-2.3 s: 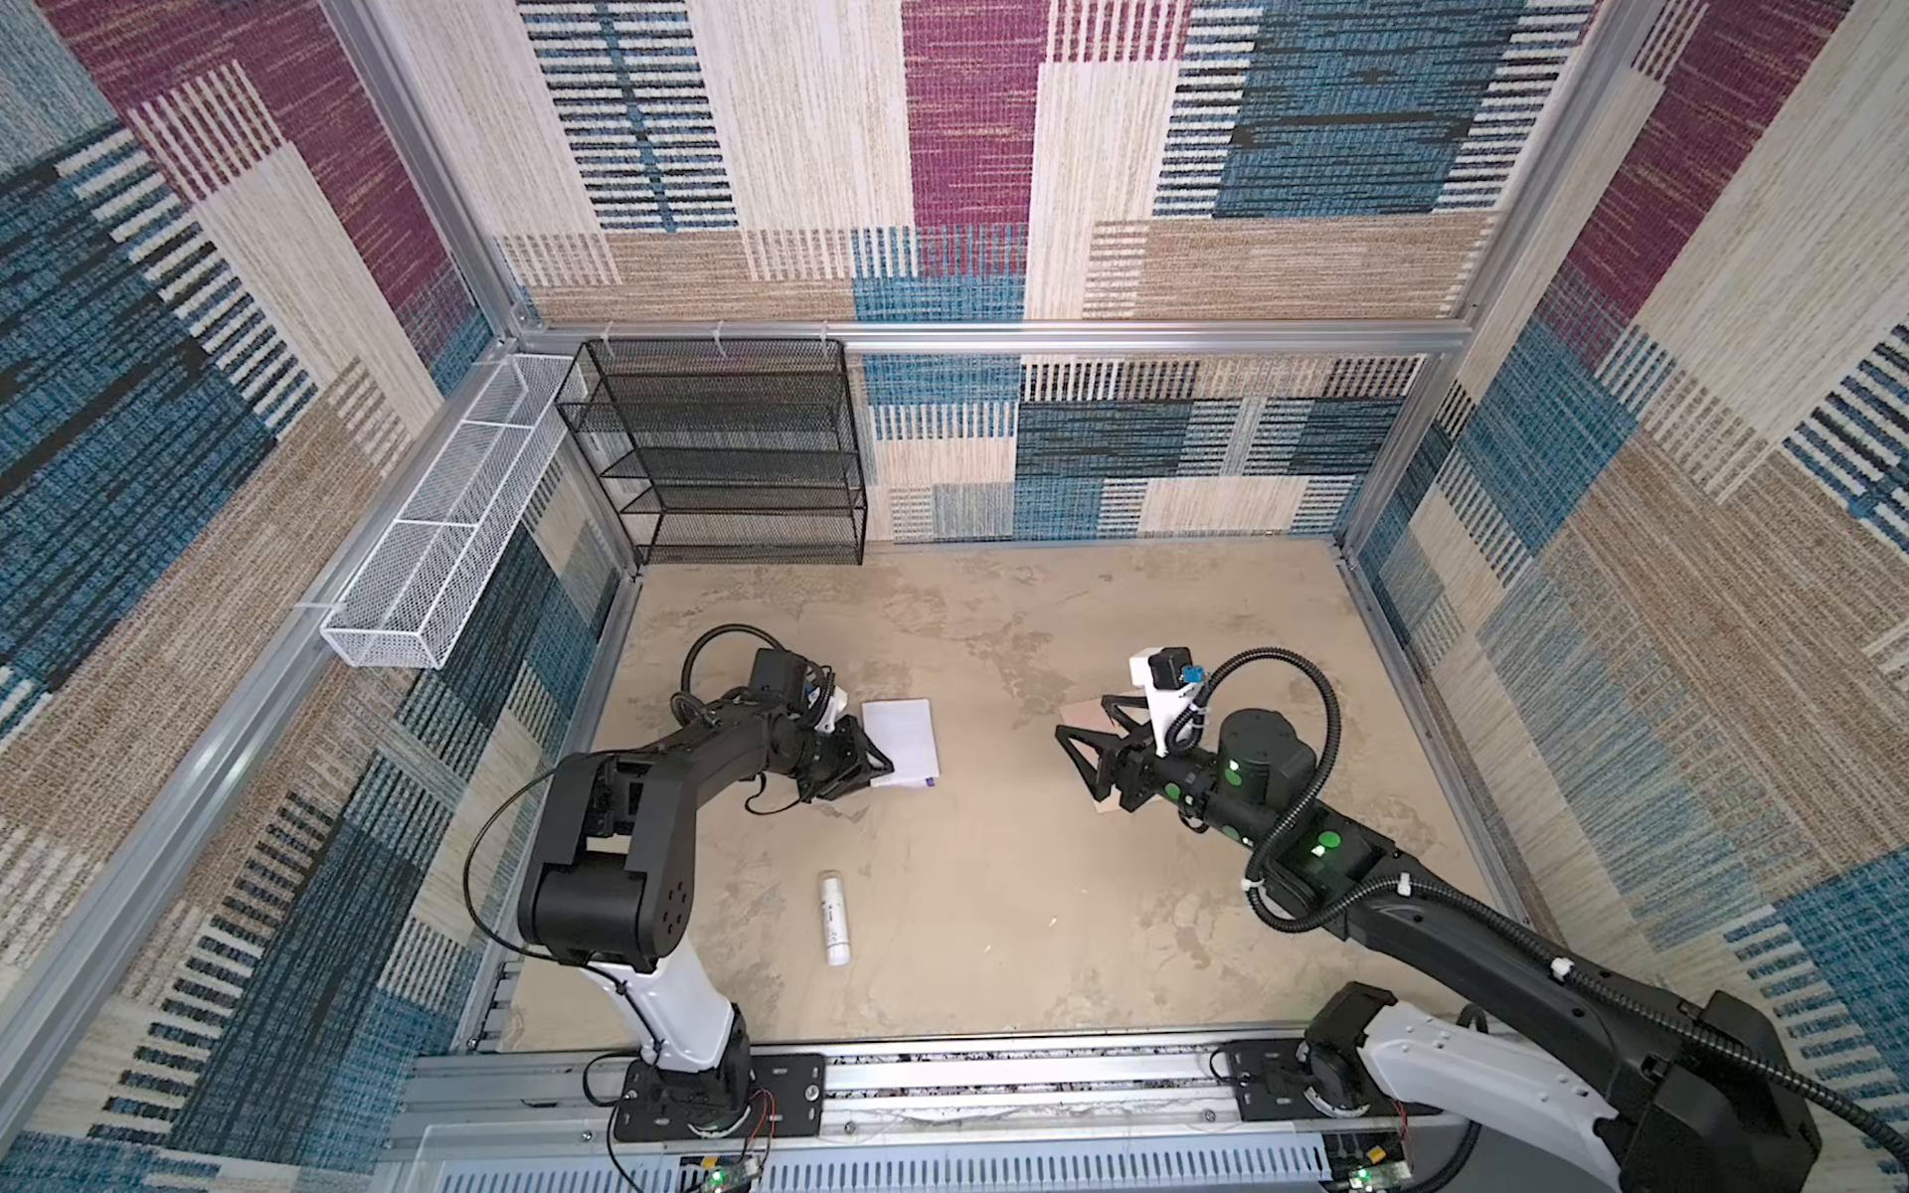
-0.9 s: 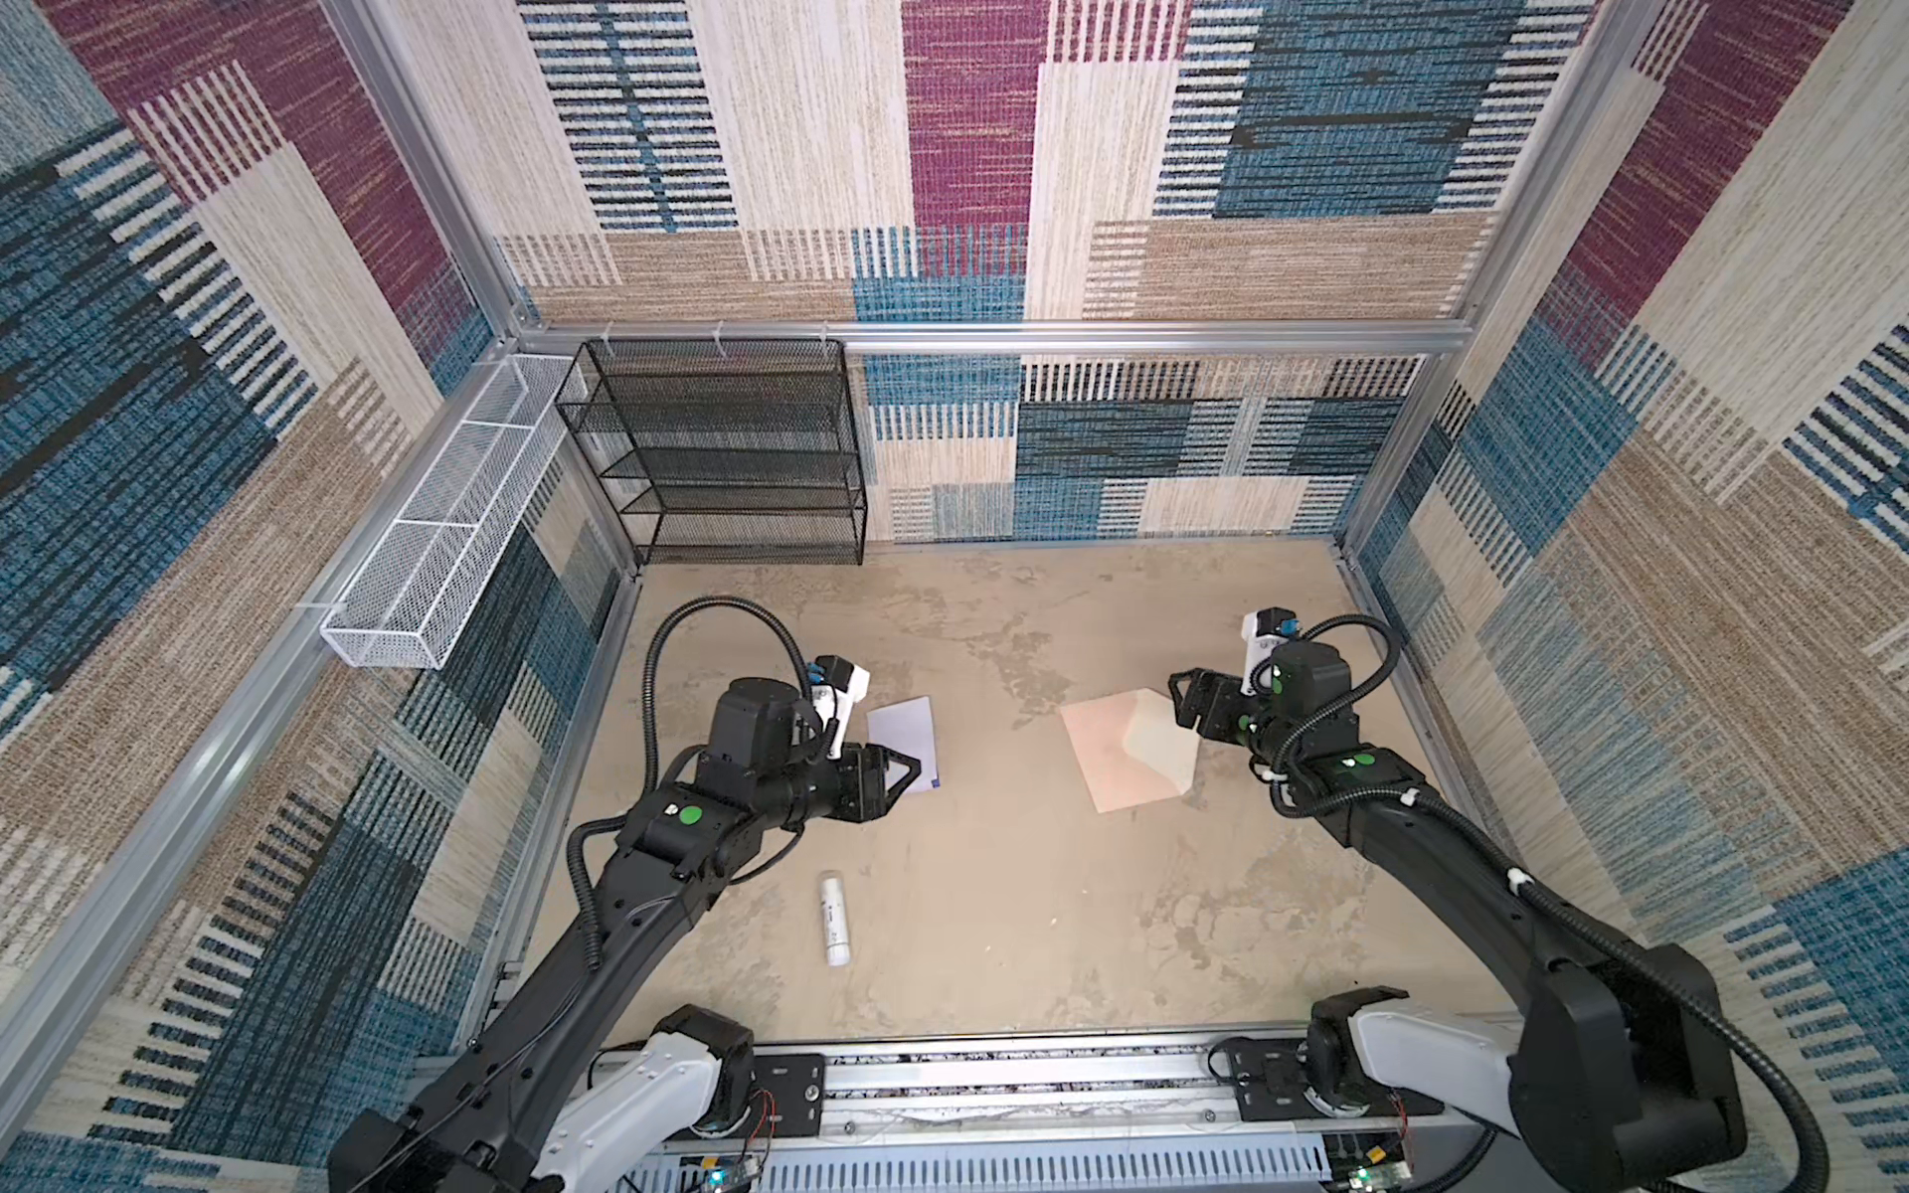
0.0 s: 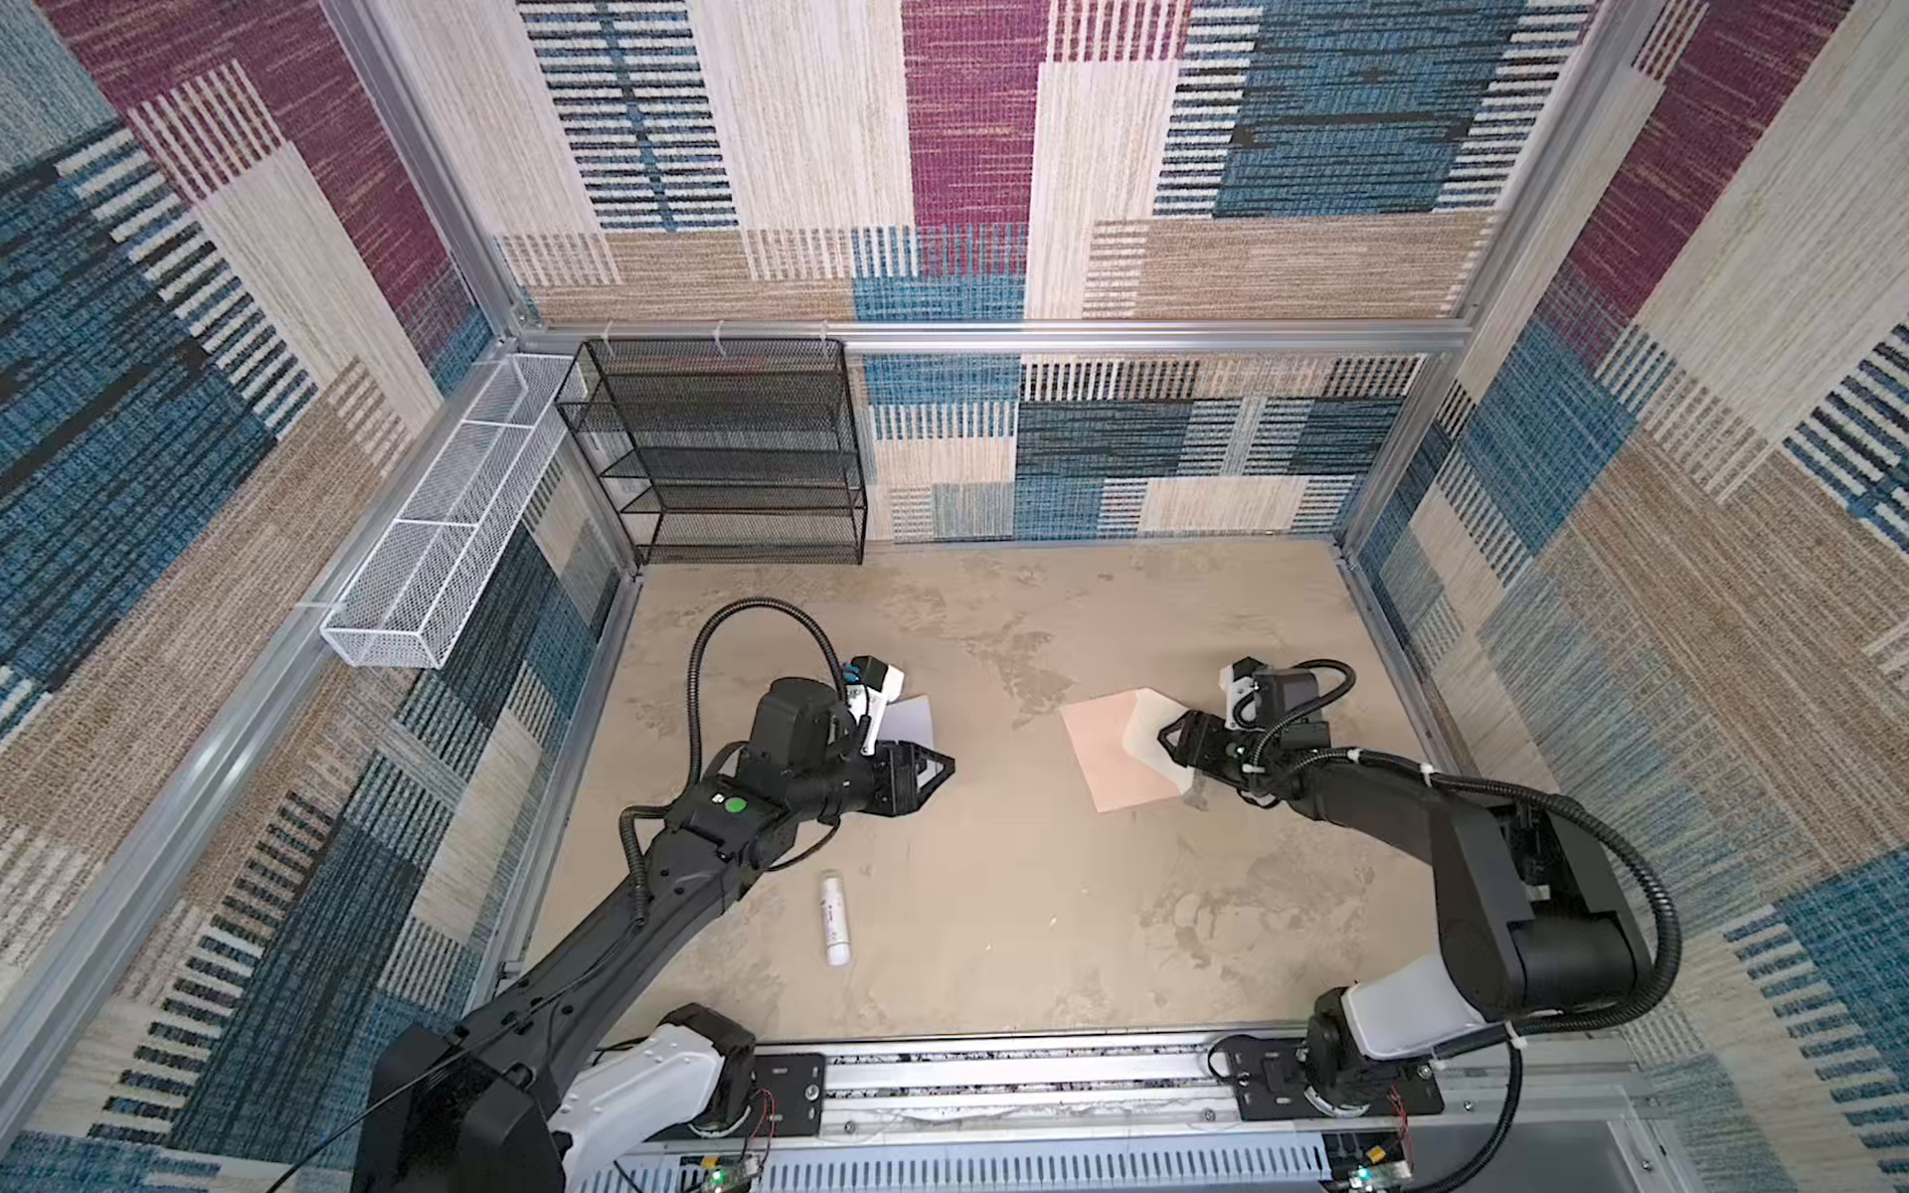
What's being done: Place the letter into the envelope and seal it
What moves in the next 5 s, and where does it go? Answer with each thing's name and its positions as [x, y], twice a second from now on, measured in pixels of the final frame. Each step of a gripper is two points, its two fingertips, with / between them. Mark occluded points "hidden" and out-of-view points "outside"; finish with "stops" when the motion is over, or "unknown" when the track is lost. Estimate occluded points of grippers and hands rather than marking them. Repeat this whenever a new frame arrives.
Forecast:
peach envelope: [1127, 749] [1125, 743] [1122, 738] [1095, 769] [1038, 799] [1038, 853] stops
robot's left gripper: [925, 764]/[954, 766] [937, 747]/[964, 749] [936, 739]/[962, 742] [899, 738]/[929, 742] [887, 740]/[917, 744] [886, 750]/[917, 753] [885, 756]/[915, 759] [881, 755]/[912, 758] [881, 750]/[912, 753] [852, 796]/[885, 795] [824, 888]/[861, 882]
robot's right gripper: [1162, 734]/[1199, 751] [1174, 755]/[1190, 761] [1177, 740]/[1178, 741] [1125, 767]/[1126, 768] [1061, 789]/[1061, 790] [1094, 863]/[1094, 863] [1083, 874]/[1085, 875] [1081, 875]/[1086, 880] [1061, 872]/[1091, 896] [1106, 815]/[1144, 845] [1041, 811]/[1087, 821]

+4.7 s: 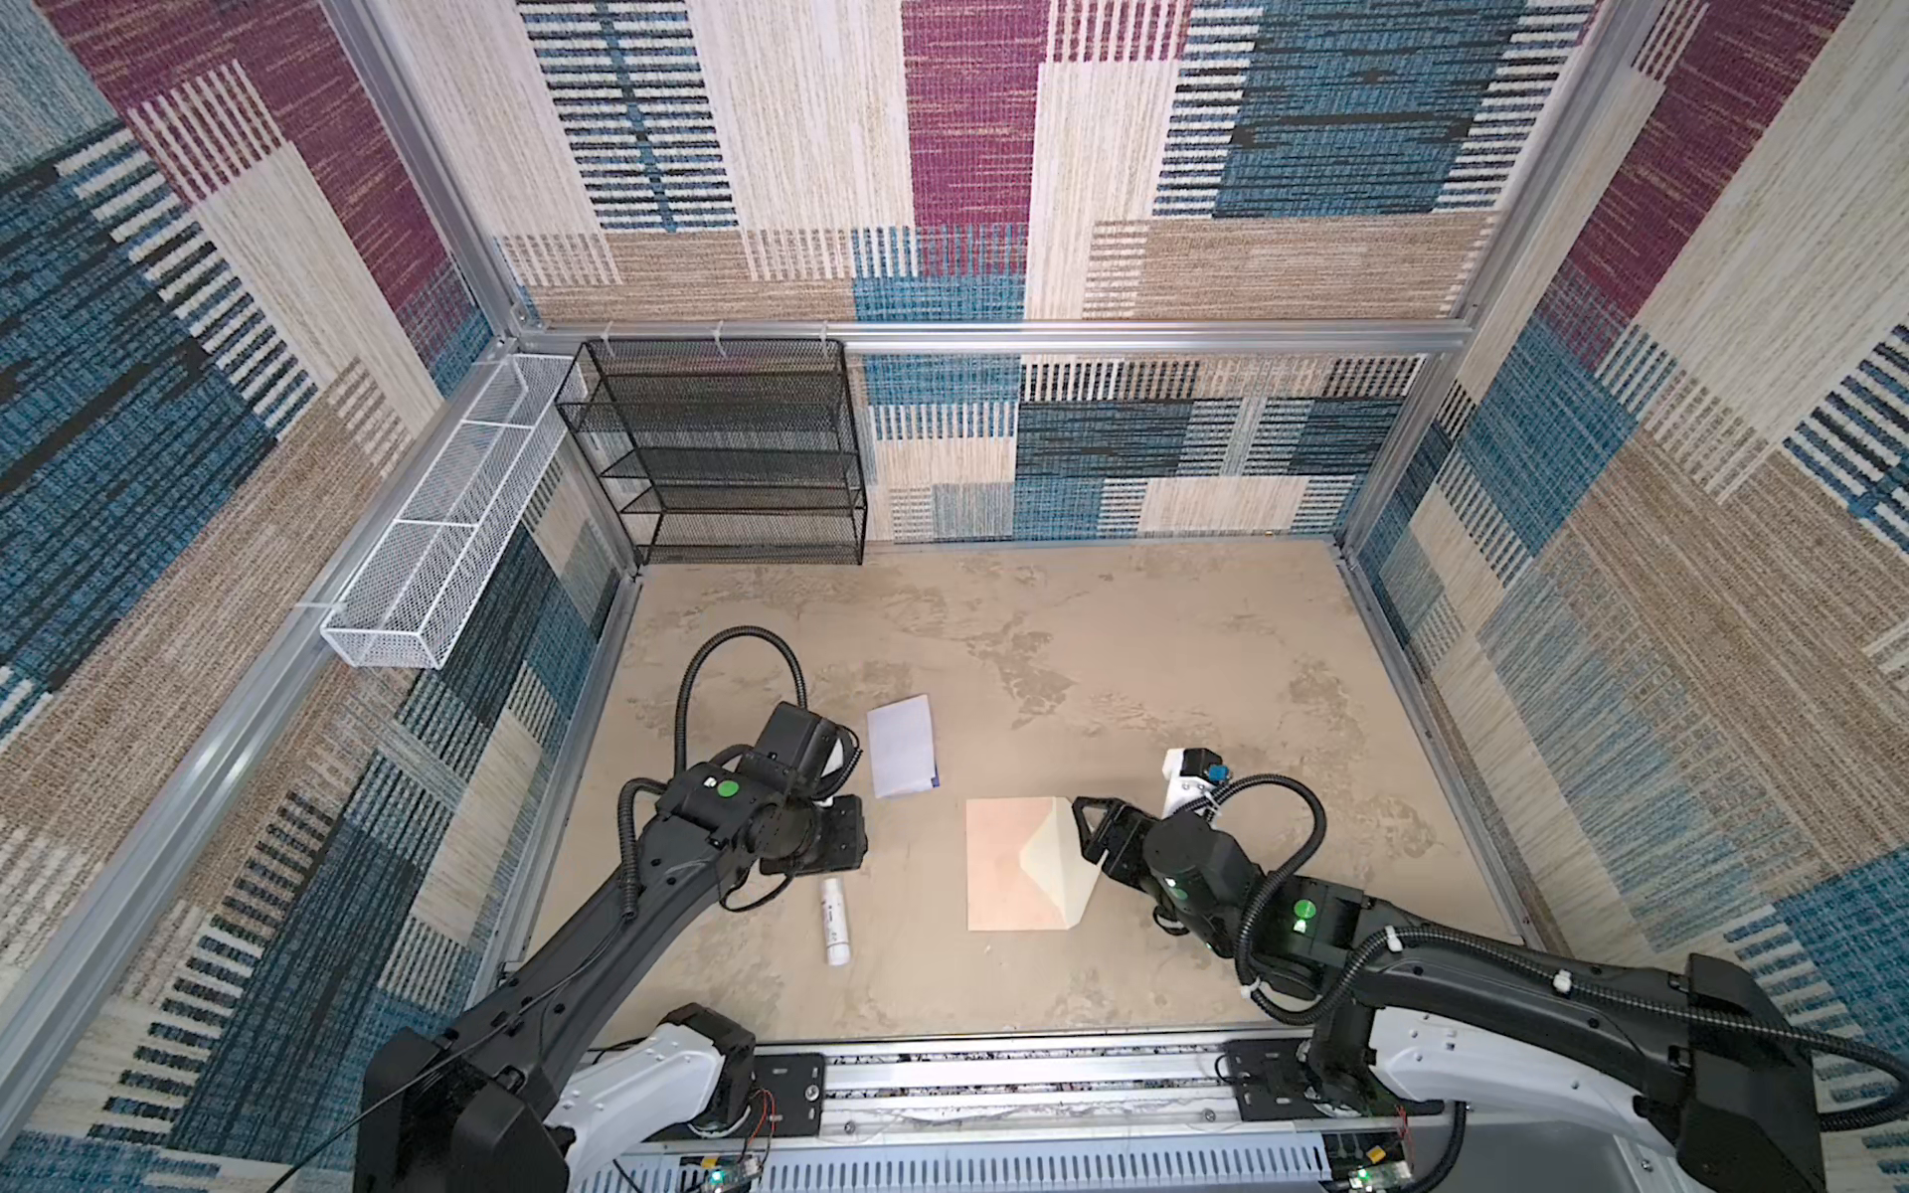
white glue stick: [835, 919] [835, 919] [835, 919] [835, 919] [832, 920] [831, 923] [837, 925] [871, 813] [892, 764] [884, 831] [874, 876]
robot's left gripper: [838, 846]/[869, 842] [806, 901]/[855, 893] [813, 921]/[863, 913] [822, 930]/[854, 925] [821, 927]/[842, 923] [815, 937]/[847, 932] [824, 936]/[846, 933] [875, 803]/[897, 801] [886, 767]/[907, 768] [879, 840]/[900, 841] [864, 889]/[885, 890]
robot's right gripper: [1080, 805]/[1124, 826] [1013, 819]/[1053, 820] [982, 929]/[1004, 889] [969, 929]/[989, 885] [970, 930]/[990, 886] [964, 933]/[984, 889] [963, 927]/[982, 885] [989, 837]/[1022, 798] [1038, 806]/[1076, 776] [1032, 812]/[1071, 784] [1026, 819]/[1065, 791]

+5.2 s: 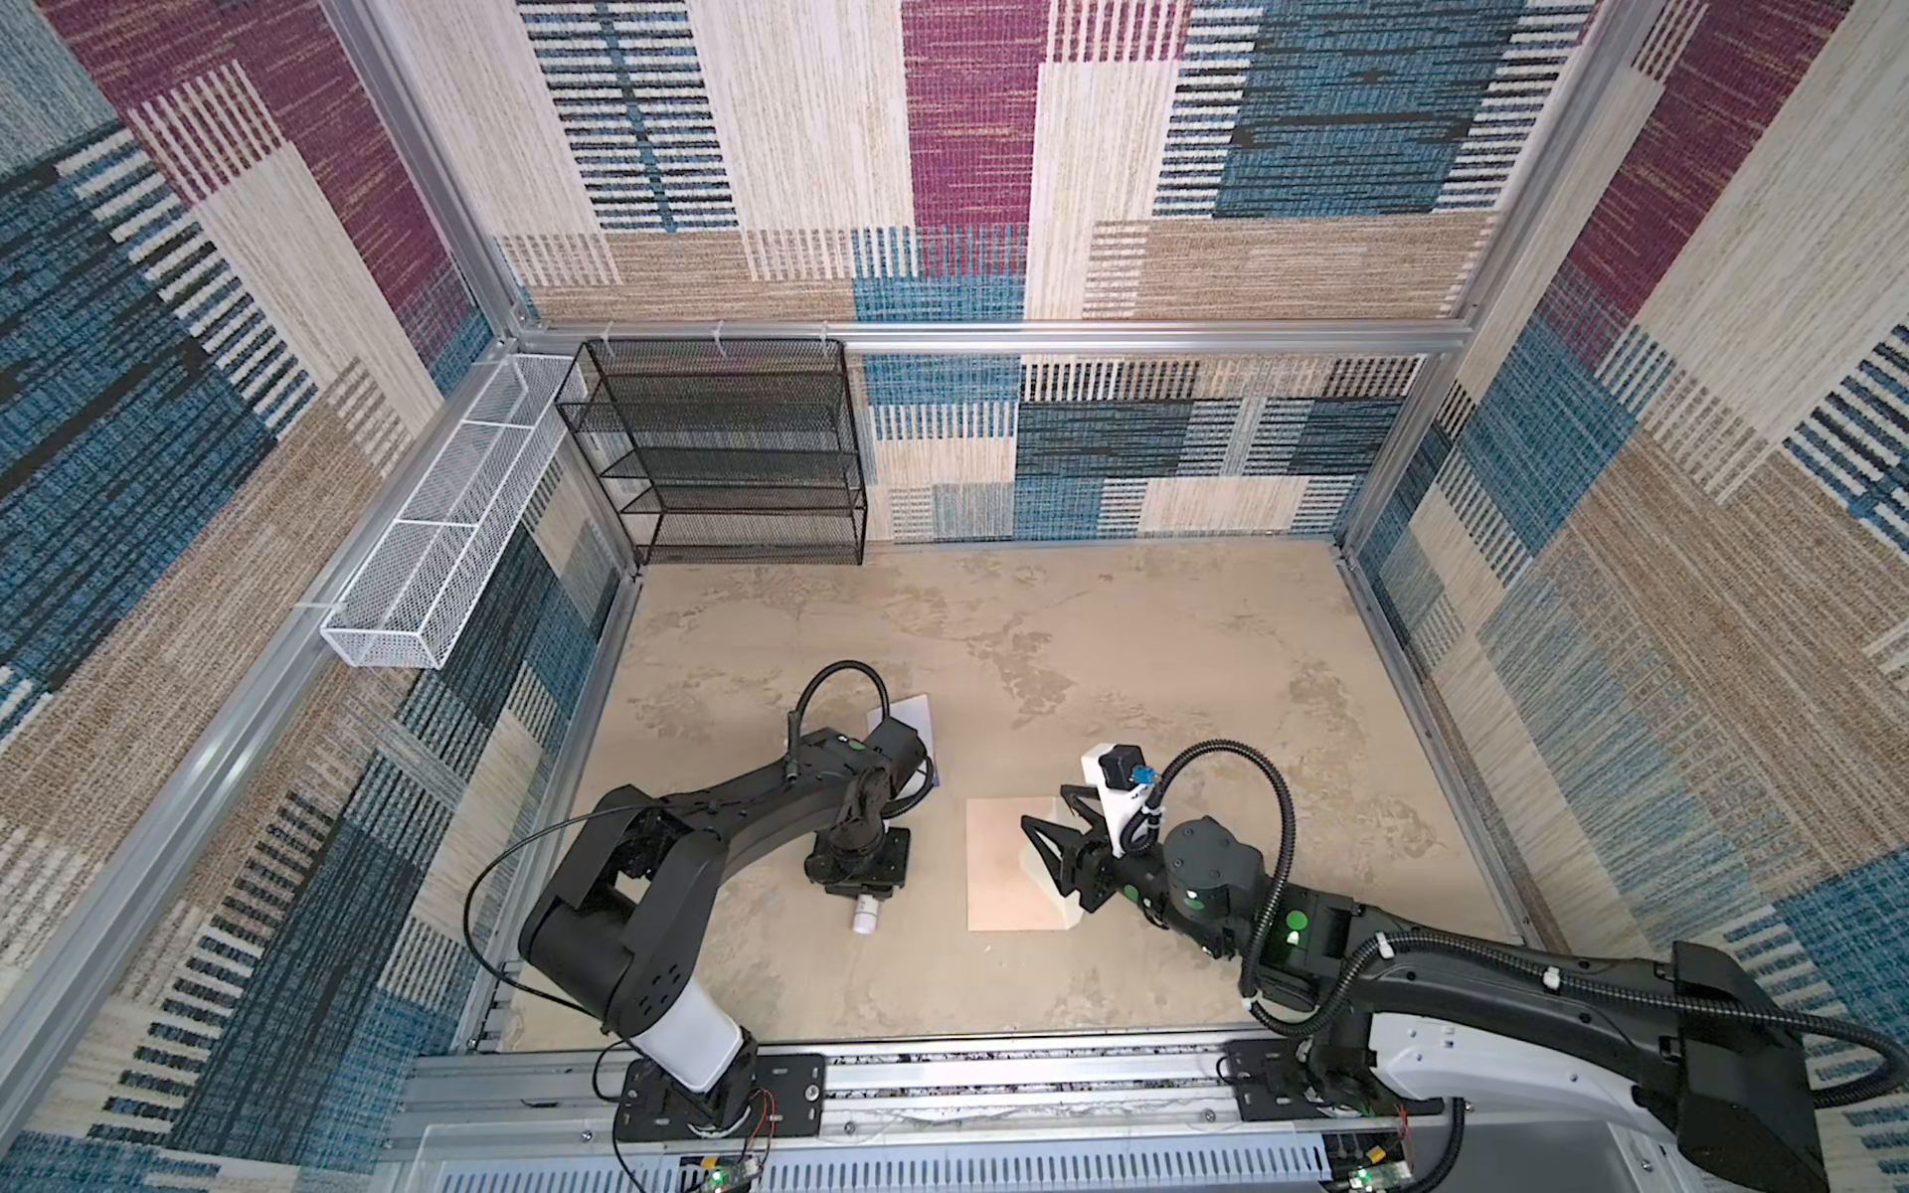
white folded letter: [901, 743] [901, 743] [901, 743] [901, 743] [901, 743] [901, 743] [928, 705] [958, 666] [964, 674] [970, 683] [978, 693]
robot's left gripper: [859, 896]/[883, 897] [854, 889]/[897, 890] [847, 822]/[899, 821] [813, 821]/[863, 811] [818, 823]/[865, 811] [822, 825]/[868, 813] [822, 805]/[867, 793] [887, 737]/[919, 724] [940, 700]/[957, 686] [958, 688]/[966, 680] [961, 690]/[963, 688]
robot's right gripper: [1025, 819]/[1063, 792] [1020, 815]/[1059, 789] [989, 788]/[1028, 766] [936, 769]/[972, 764] [921, 765]/[952, 769] [917, 765]/[934, 768] [929, 745]/[930, 745] [980, 698]/[981, 698] [1000, 704]/[1000, 704] [1005, 723]/[1006, 722] [1014, 730]/[1021, 728]

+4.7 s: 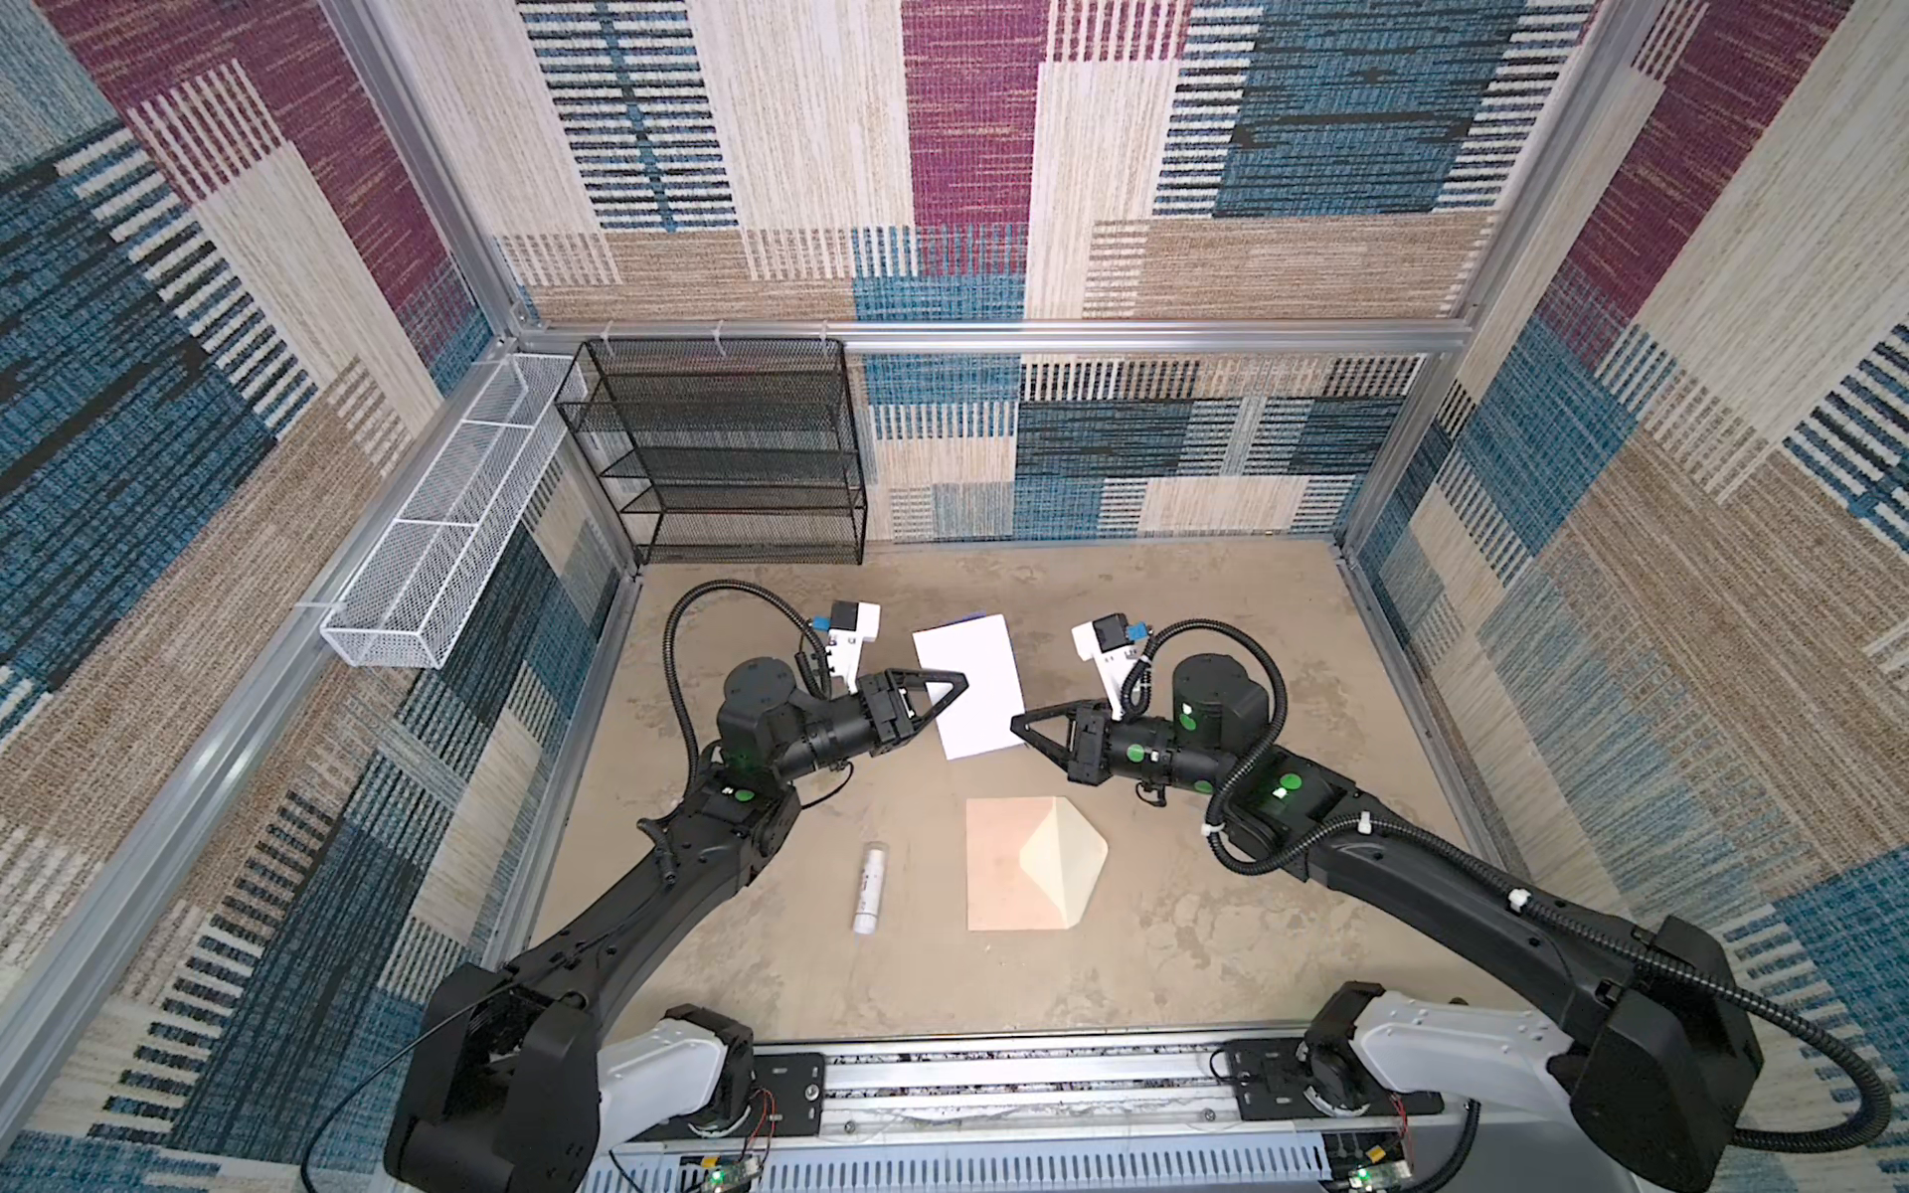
white folded letter: [972, 686] [980, 696] [999, 727] [1024, 734] [1030, 734] [1046, 735] [1098, 762] [1099, 815] [1093, 832] stops
robot's left gripper: [958, 689]/[965, 682] [964, 691]/[964, 690] [984, 723]/[985, 723] [1009, 731]/[1010, 731] [1017, 731]/[1018, 730] [1002, 733]/[1018, 728] [952, 794]/[967, 791] [971, 867]/[973, 867] [973, 885]/[975, 885] [982, 886]/[984, 885] [989, 885]/[992, 885]
robot's right gripper: [1012, 724]/[1013, 724] [1018, 733]/[1039, 727] [1037, 743]/[1050, 739] [1033, 746]/[1037, 745] [1032, 748]/[1033, 748] [1038, 745]/[1038, 745] [1095, 780]/[1095, 780] [1093, 839]/[1094, 840] [1091, 849]/[1092, 849] [1094, 858]/[1095, 858] [1102, 861]/[1102, 861]

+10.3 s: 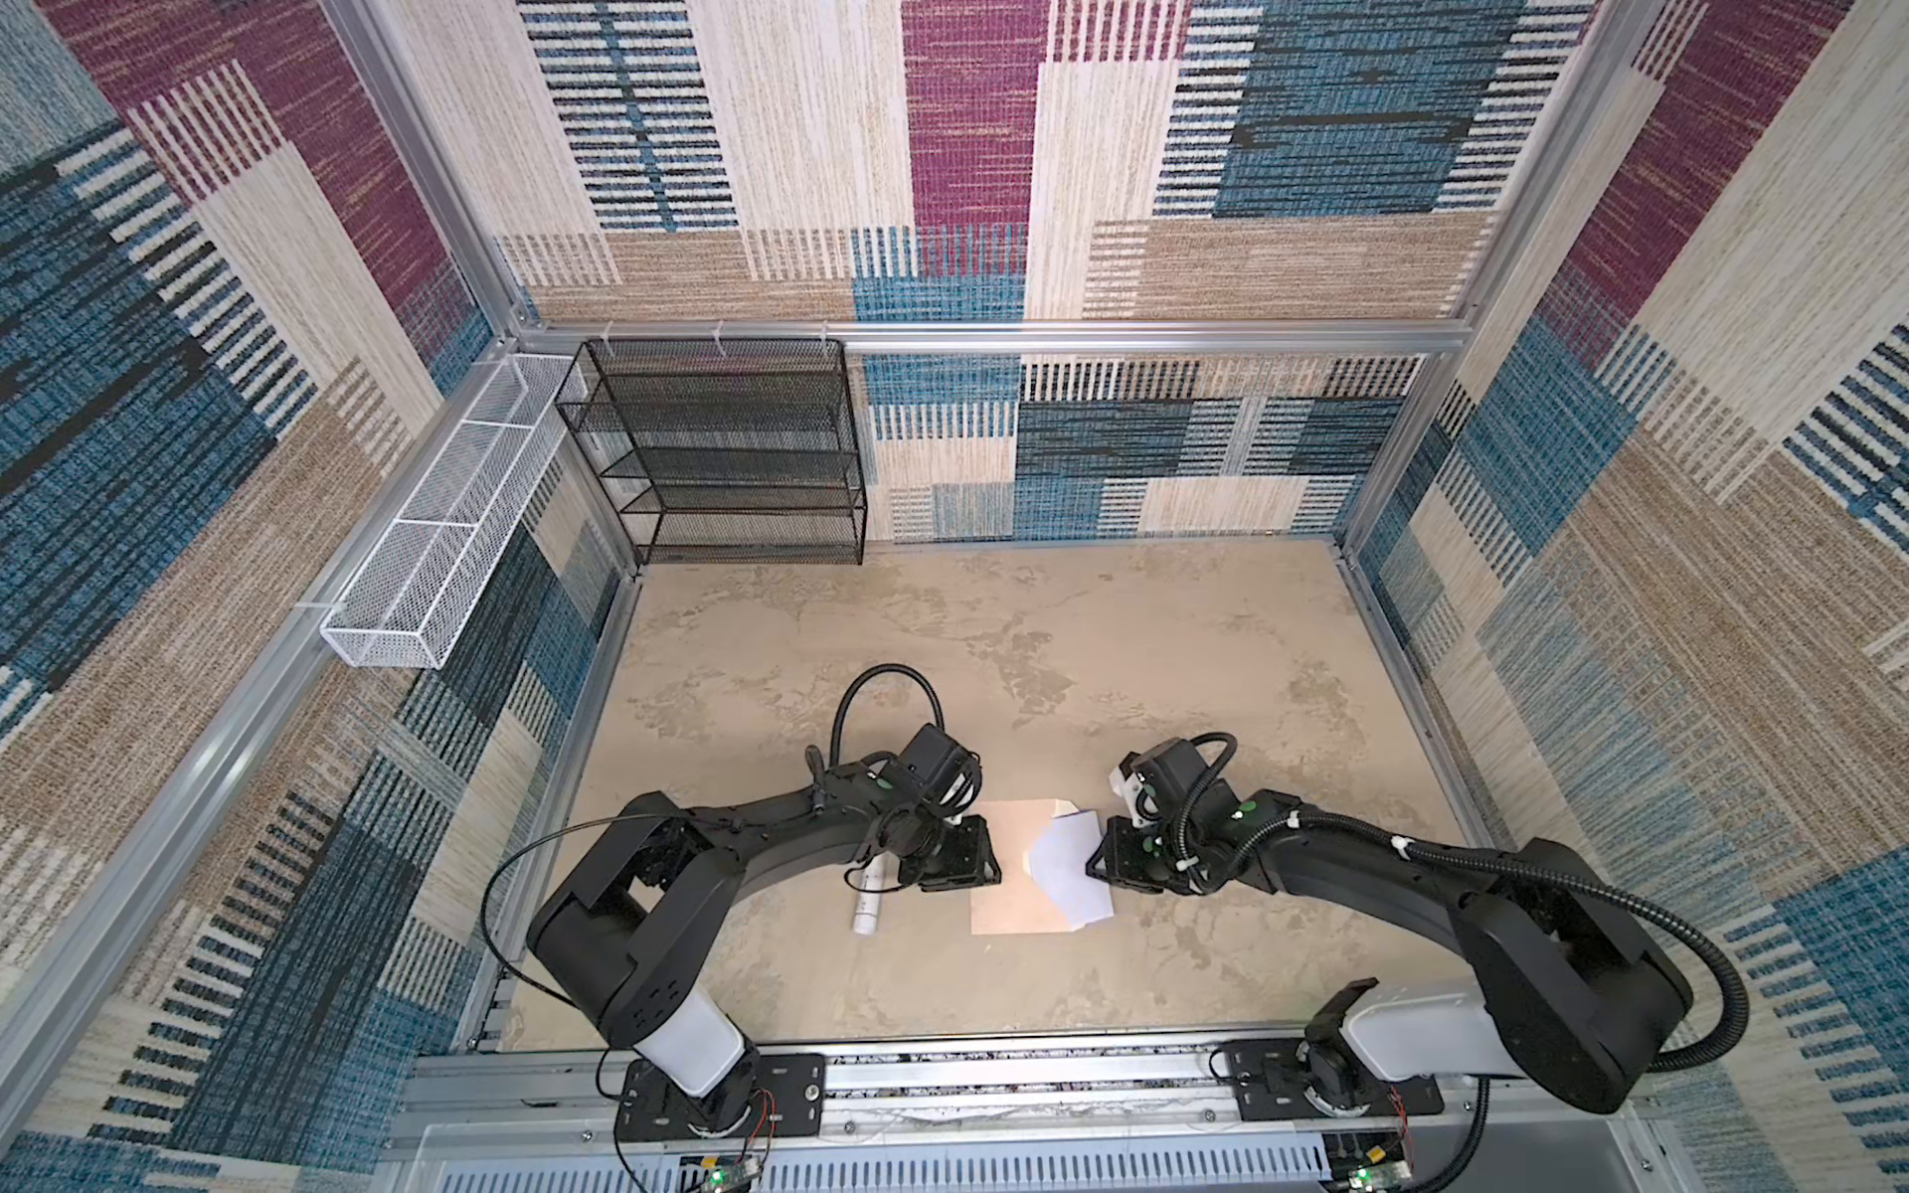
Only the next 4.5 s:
robot's right gripper: [1088, 870]/[1099, 873] [1089, 871]/[1090, 871] [1087, 867]/[1088, 867] [1082, 863]/[1083, 863] [1074, 862]/[1074, 863] [1070, 871]/[1070, 871] [1066, 869]/[1067, 869] stops

